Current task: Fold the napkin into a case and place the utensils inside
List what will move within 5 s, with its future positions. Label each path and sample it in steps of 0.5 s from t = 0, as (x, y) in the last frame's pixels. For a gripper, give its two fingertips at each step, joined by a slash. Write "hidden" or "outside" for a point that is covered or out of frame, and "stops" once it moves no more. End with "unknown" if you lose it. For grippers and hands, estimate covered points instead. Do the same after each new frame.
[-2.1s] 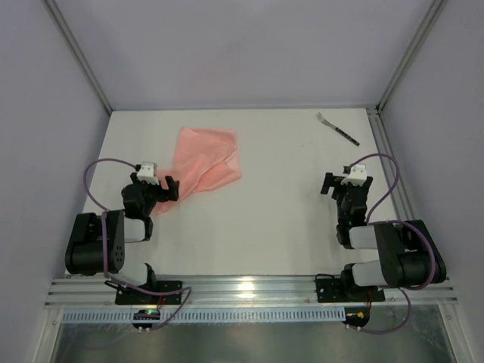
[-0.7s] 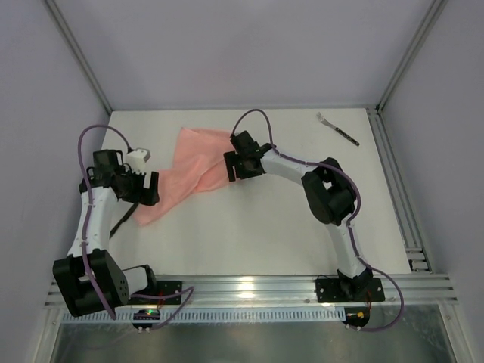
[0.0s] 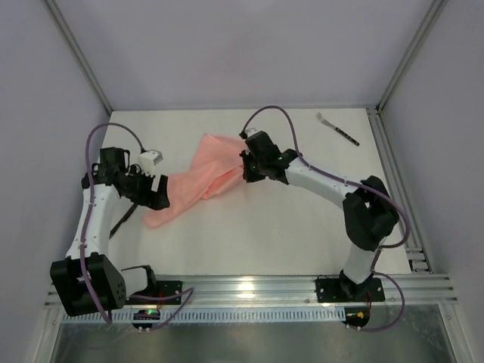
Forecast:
pink cloth napkin: (206, 175) (216, 183) (223, 180) (231, 175) (239, 180) (233, 157) (224, 137) (227, 170) (226, 172) stops
robot's left gripper: (151, 197)/(170, 205) (168, 219)/(182, 236) (167, 219)/(168, 222) (165, 173)/(165, 173) (153, 160)/(153, 160) (161, 118)/(161, 118) (176, 177)/(176, 177) (180, 212)/(180, 212) (176, 216)/(177, 216) (175, 217)/(176, 218) (167, 210)/(177, 220)
robot's right gripper: (245, 178)/(245, 178) (259, 199)/(259, 199) (262, 200)/(262, 200) (270, 164)/(270, 164) (306, 154)/(306, 154) (275, 95)/(275, 95) (291, 155)/(296, 154) (295, 172)/(313, 172) (262, 169)/(279, 165) (268, 172)/(272, 171) (274, 176)/(279, 175)

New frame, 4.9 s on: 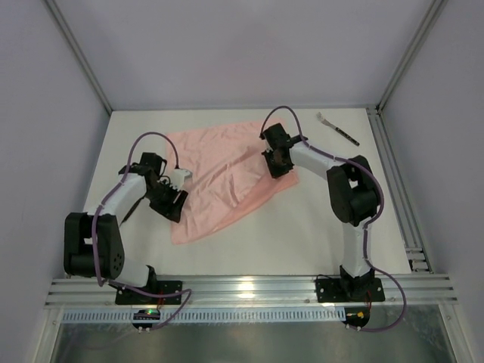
pink cloth napkin: (225, 175) (225, 175) (226, 176) (227, 177) (234, 185) (239, 191) (240, 193) (240, 190) stops
robot's left gripper: (169, 214)/(179, 221) (165, 234)/(173, 250) (167, 236)/(171, 246) (169, 239)/(169, 239) (169, 239)/(169, 239) (166, 236)/(170, 248) (171, 222)/(177, 232) (174, 210)/(180, 217) (172, 176)/(183, 184) (173, 137)/(185, 139) (174, 135)/(186, 134)
robot's right gripper: (275, 177)/(275, 177) (267, 159)/(280, 156) (269, 172)/(275, 169) (277, 179)/(277, 179) (295, 228)/(295, 228) (305, 230)/(320, 233) (309, 209)/(316, 211) (298, 201)/(298, 201) (296, 168)/(299, 169) (300, 127)/(305, 129) (295, 132)/(303, 136)

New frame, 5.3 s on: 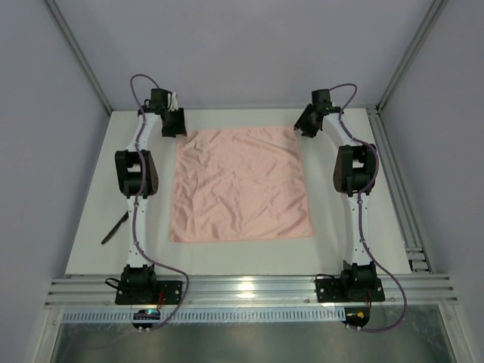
pink cloth napkin: (240, 186) (240, 186) (240, 186) (242, 193) (243, 199) (244, 211) (242, 215) (243, 217) stops
robot's left gripper: (177, 137)/(187, 135) (181, 137)/(181, 137) (183, 137)/(183, 137) (181, 127)/(181, 127) (176, 161)/(176, 161) (173, 200)/(173, 200) (172, 215)/(172, 215) (171, 216)/(171, 216) (171, 223)/(171, 224) (169, 222)/(171, 227) (188, 192)/(191, 195)
robot's right gripper: (294, 131)/(301, 136) (294, 132)/(295, 133) (293, 134)/(293, 134) (298, 128)/(298, 128) (310, 166)/(310, 166) (314, 207)/(314, 207) (312, 223)/(312, 223) (314, 225)/(314, 225) (311, 222)/(323, 227) (276, 204)/(278, 204) (251, 214)/(251, 214)

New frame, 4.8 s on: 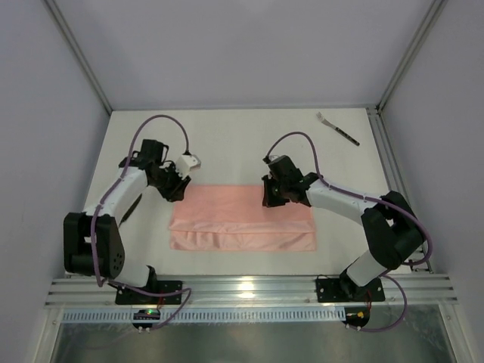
pink cloth napkin: (243, 219) (243, 219) (243, 220) (243, 221) (243, 206) (244, 191) (244, 191) (244, 191) (246, 192) (247, 199) (247, 206)
robot's left gripper: (180, 195)/(183, 199) (187, 195)/(190, 198) (186, 195)/(191, 198) (183, 197)/(188, 200) (187, 169)/(192, 172) (169, 178)/(176, 181) (174, 197)/(180, 199) (178, 196)/(181, 197) (181, 197)/(181, 197) (179, 205)/(179, 205) (176, 219)/(176, 219)
robot's right gripper: (263, 205)/(263, 205) (249, 227)/(249, 227) (250, 236)/(251, 236) (280, 207)/(282, 207) (276, 174)/(277, 174) (300, 169)/(306, 169) (307, 190)/(314, 190) (309, 191)/(311, 191) (310, 192)/(310, 192) (314, 202)/(314, 202) (317, 217)/(317, 217)

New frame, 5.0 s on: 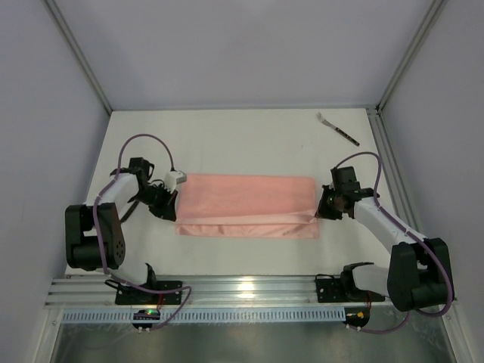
pink cloth napkin: (247, 206) (247, 209) (247, 209) (246, 209) (246, 211) (245, 213) (246, 213) (251, 217) stops
robot's left gripper: (176, 219)/(176, 219) (174, 220)/(175, 222) (173, 224)/(175, 227) (175, 218)/(176, 221) (172, 216)/(174, 219) (171, 222)/(174, 226) (173, 230)/(176, 235) (172, 232)/(175, 236) (173, 232)/(176, 236) (171, 195)/(176, 198) (176, 185)/(184, 187)
robot's right gripper: (317, 215)/(317, 215) (315, 219)/(325, 222) (252, 199)/(253, 198) (217, 215)/(217, 215) (222, 237)/(222, 237) (239, 243)/(239, 243) (268, 227)/(268, 227) (294, 235)/(294, 235) (307, 245)/(307, 245) (314, 196)/(319, 198) (314, 187)/(318, 188)

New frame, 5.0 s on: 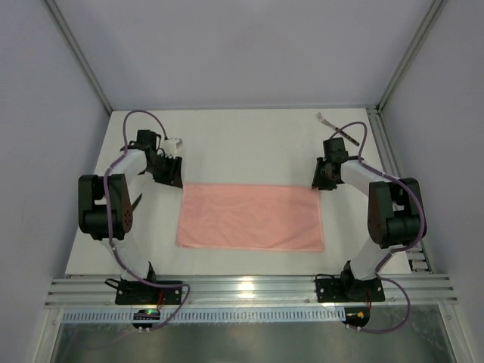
pink cloth napkin: (251, 217) (250, 209) (250, 206) stops
robot's left gripper: (175, 185)/(183, 187) (182, 179)/(185, 180) (172, 164)/(179, 166) (196, 179)/(197, 179) (195, 176)/(196, 177) (195, 175)/(197, 176) (191, 172)/(197, 175) (168, 186)/(176, 188) (170, 190)/(178, 192) (169, 190)/(177, 193) (169, 195)/(177, 197)
robot's right gripper: (314, 187)/(318, 188) (315, 179)/(315, 179) (307, 164)/(313, 165) (239, 175)/(239, 175) (249, 172)/(249, 172) (304, 167)/(304, 167) (314, 186)/(325, 190) (313, 199)/(317, 201) (311, 199)/(312, 200) (311, 201)/(311, 201) (315, 197)/(315, 197)

